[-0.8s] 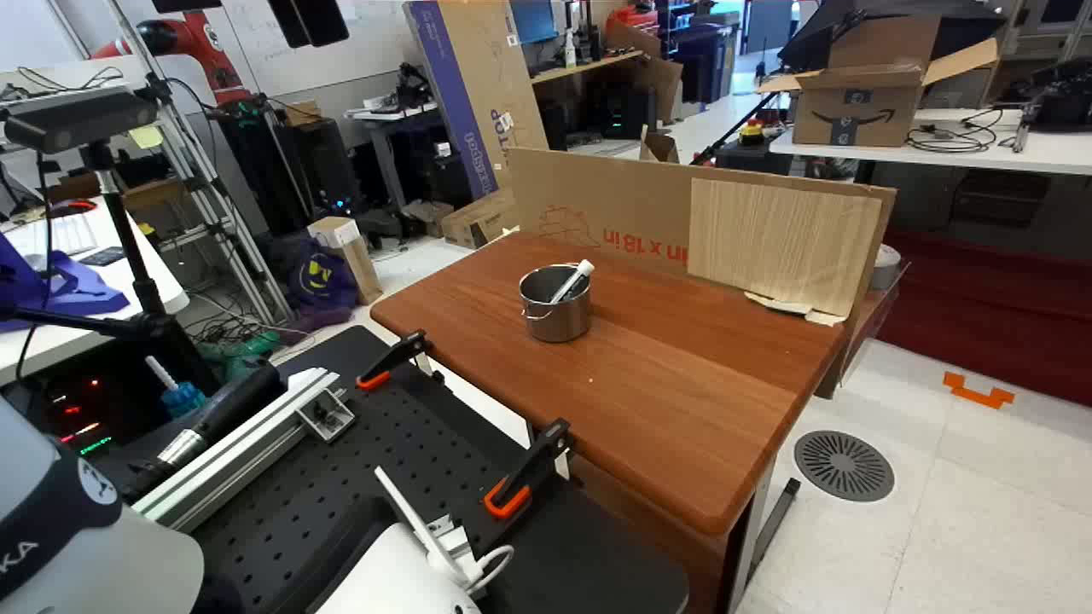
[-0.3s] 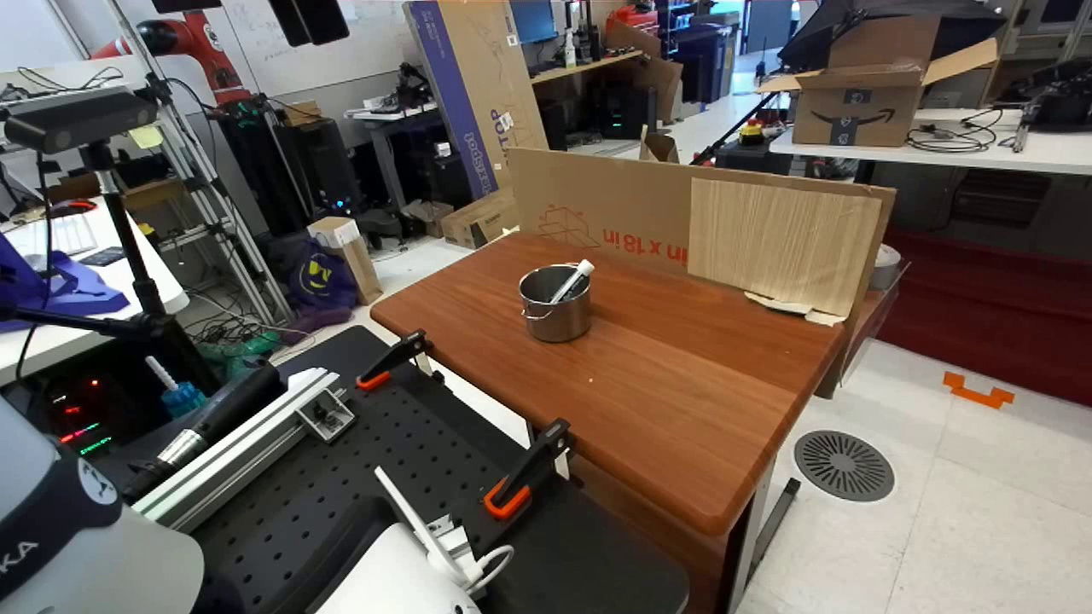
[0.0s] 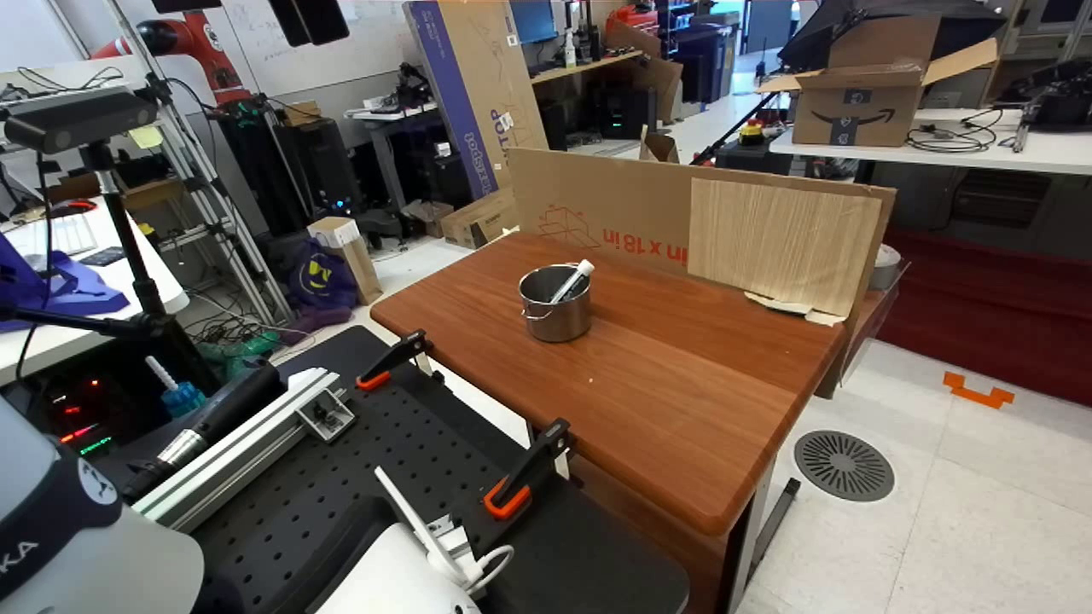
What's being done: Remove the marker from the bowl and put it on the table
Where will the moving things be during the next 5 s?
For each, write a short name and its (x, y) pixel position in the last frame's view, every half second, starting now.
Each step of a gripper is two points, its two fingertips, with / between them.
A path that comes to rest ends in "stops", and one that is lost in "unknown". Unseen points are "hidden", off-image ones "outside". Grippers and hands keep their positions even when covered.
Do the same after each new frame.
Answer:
gripper: (332, 39)/(308, 43) (369, 56)/(339, 54) (441, 122)/(404, 105) (495, 157)/(458, 135) (547, 191)/(511, 167) (570, 228)/(540, 203) (581, 258)/(554, 234) (586, 274)/(560, 250) (589, 275)/(570, 258) (589, 267)/(583, 261) (591, 265)/(584, 260)

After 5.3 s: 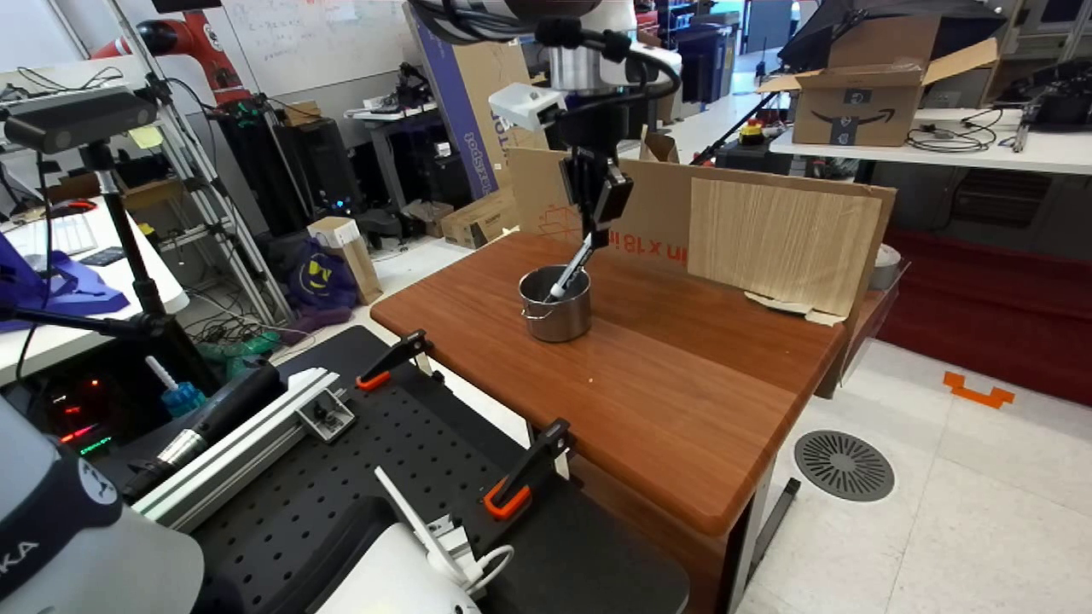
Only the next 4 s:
white marker with black cap: (570, 271) (599, 247) (625, 231) (625, 259) (626, 288) (628, 311) (636, 311) stops
gripper: (600, 246)/(593, 241) (639, 206)/(630, 201) (664, 193)/(655, 188) (672, 235)/(663, 228) (669, 283)/(661, 276) (669, 305)/(661, 298) (680, 308)/(672, 301) (692, 312)/(668, 290) (697, 307)/(666, 279)

